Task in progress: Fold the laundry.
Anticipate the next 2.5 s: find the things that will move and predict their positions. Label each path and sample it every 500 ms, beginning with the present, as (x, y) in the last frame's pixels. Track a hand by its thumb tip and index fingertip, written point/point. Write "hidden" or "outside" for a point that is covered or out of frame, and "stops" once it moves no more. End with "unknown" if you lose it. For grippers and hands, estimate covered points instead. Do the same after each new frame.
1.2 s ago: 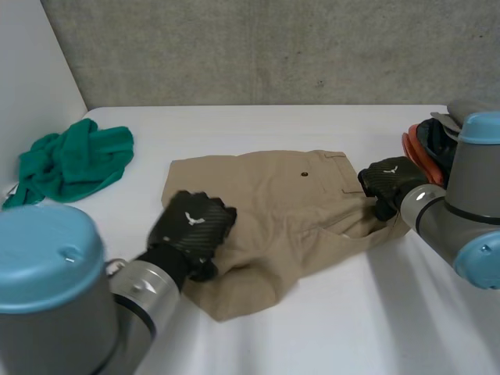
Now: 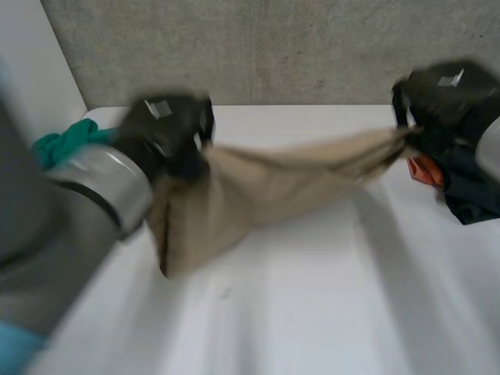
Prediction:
khaki shorts: (250, 191) (245, 204) (240, 218) (238, 223) (241, 225) (246, 228)
left robot hand: (202, 162)/(209, 140) (186, 139)/(189, 94) (170, 115)/(170, 47) (156, 230)/(166, 152) (154, 346)/(173, 276) (167, 323)/(184, 277)
right robot hand: (412, 141)/(402, 127) (397, 138)/(388, 101) (381, 136)/(374, 75) (367, 196)/(352, 141) (364, 254)/(344, 222) (376, 245)/(367, 234)

